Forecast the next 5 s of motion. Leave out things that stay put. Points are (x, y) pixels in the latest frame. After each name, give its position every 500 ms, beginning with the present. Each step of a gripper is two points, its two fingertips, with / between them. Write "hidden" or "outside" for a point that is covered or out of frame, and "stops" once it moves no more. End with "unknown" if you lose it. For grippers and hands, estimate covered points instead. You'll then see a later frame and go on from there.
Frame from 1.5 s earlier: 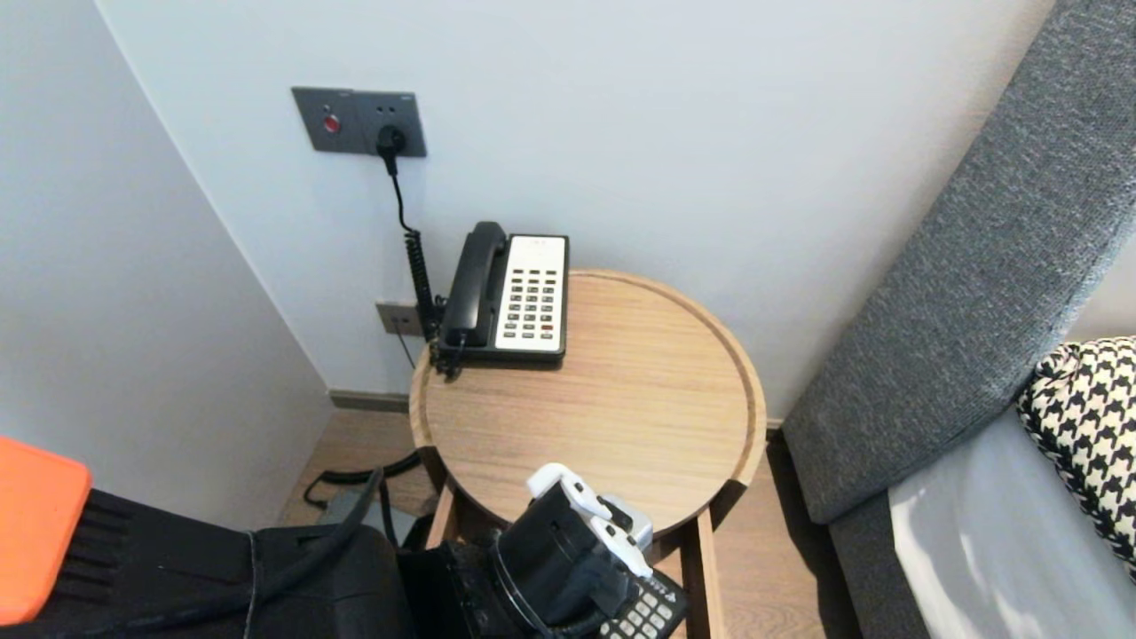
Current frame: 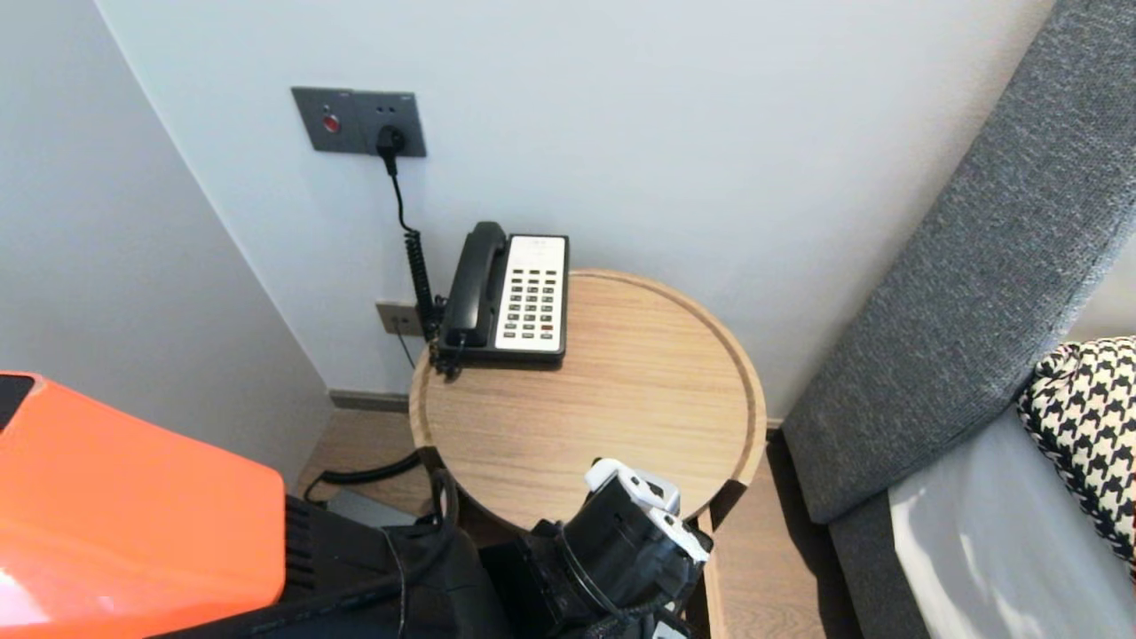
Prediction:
left gripper: (605, 618)/(655, 637) (601, 619)/(651, 637) (598, 620)/(647, 637) (594, 621)/(644, 637) (593, 620)/(642, 637) (592, 614)/(641, 637) (590, 609)/(640, 637) (587, 607)/(640, 634) (584, 604)/(645, 637) stops

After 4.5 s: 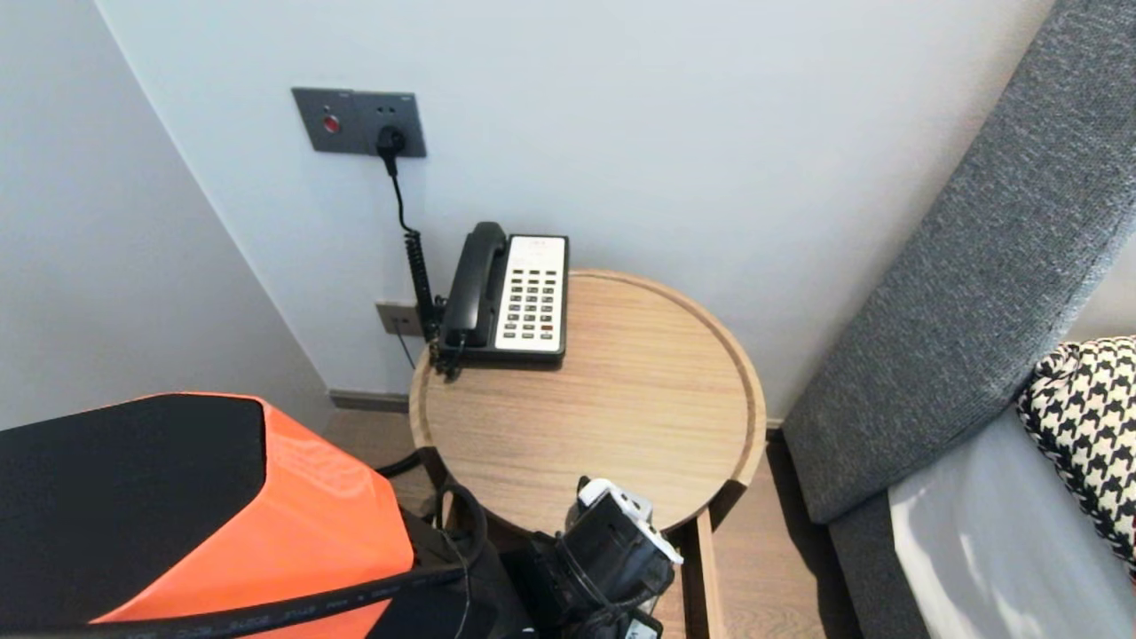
left gripper: (580, 602)/(650, 637) (584, 597)/(652, 635) (603, 587)/(668, 628) (619, 563)/(675, 602) (587, 504)/(625, 537) (517, 449)/(540, 481) (420, 442)/(437, 469) (324, 536)/(333, 564) outside outside outside

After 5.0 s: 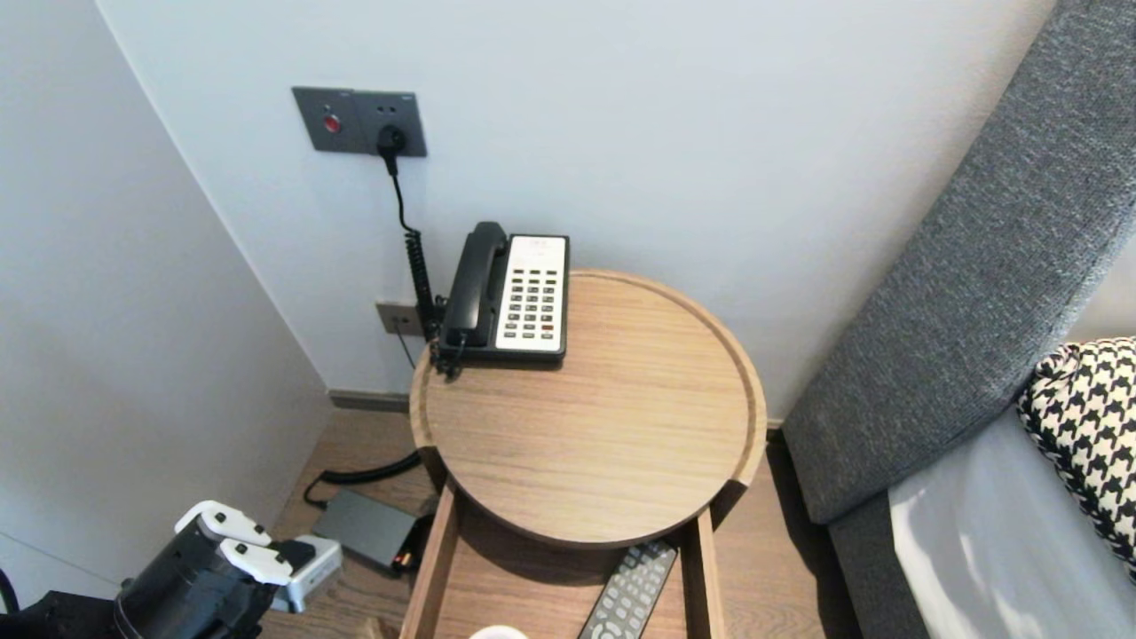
dark remote control: (619, 616) (618, 613) (614, 594) (610, 560) (606, 522) hidden hidden hidden hidden hidden hidden
curved wooden drawer: (566, 612) (567, 610) (569, 594) (572, 564) (576, 528) (581, 497) stops
white round container: (495, 637) (496, 637) (502, 633) (510, 590) (519, 543) hidden hidden hidden hidden hidden hidden
left gripper: outside outside outside outside (446, 568)/(456, 594) (463, 535)/(476, 558) (455, 546)/(467, 569) (390, 552)/(401, 570) outside outside outside

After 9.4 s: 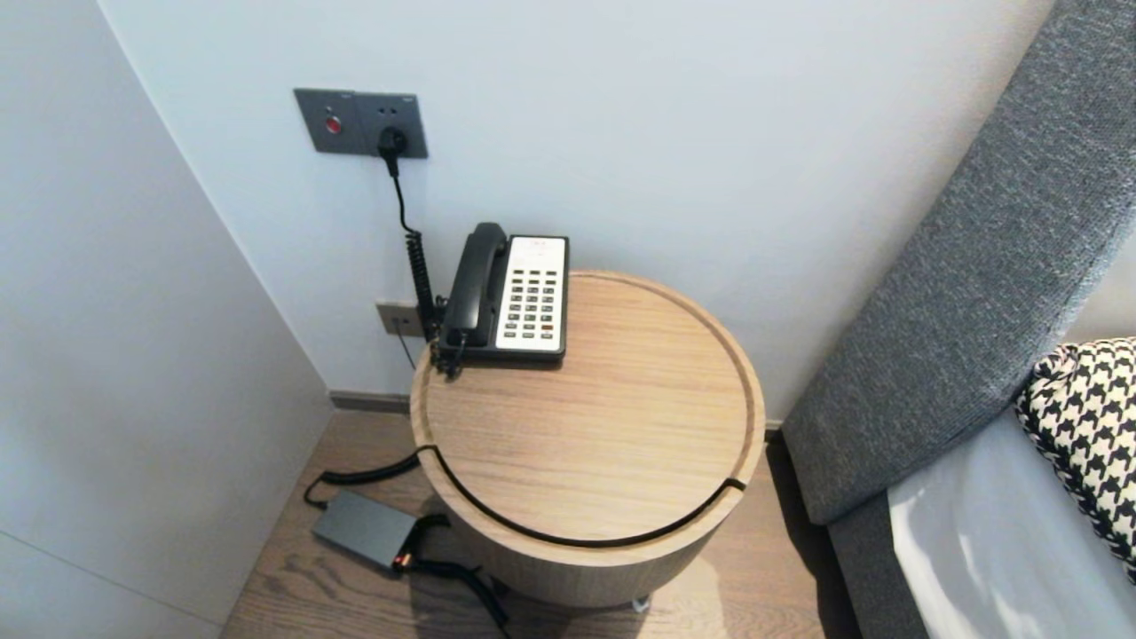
right gripper: outside outside outside outside outside outside (749, 392)/(753, 402) (734, 479)/(739, 489) (719, 501)/(724, 511) (704, 496)/(709, 506) (698, 503)/(703, 513)

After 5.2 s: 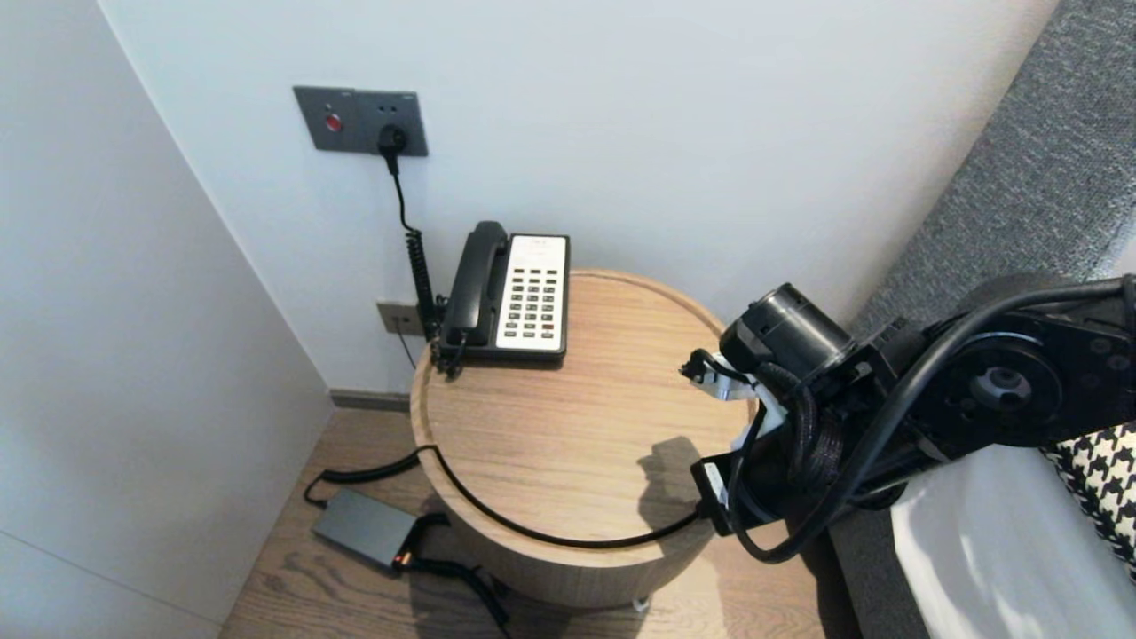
dark remote control: hidden hidden hidden hidden (607, 501) (609, 536) (612, 558) (616, 584) (620, 611) (623, 626) (623, 627)
curved wooden drawer: (582, 492) (582, 493) (582, 495) (581, 500) (579, 508) (575, 539) (572, 560) (569, 584) (567, 608) (566, 623) (566, 623)
white round container: hidden hidden hidden hidden (524, 520) (517, 558) (513, 586) (506, 608) (498, 630) hidden hidden
right gripper: (696, 506)/(701, 517) (694, 504)/(700, 515) (693, 503)/(698, 514) (690, 509)/(696, 520) (687, 520)/(692, 531) (697, 552)/(702, 562) (696, 585)/(701, 596) (700, 608)/(705, 615) (705, 630)/(710, 632) (713, 637)/(718, 637) (719, 637)/(724, 637)

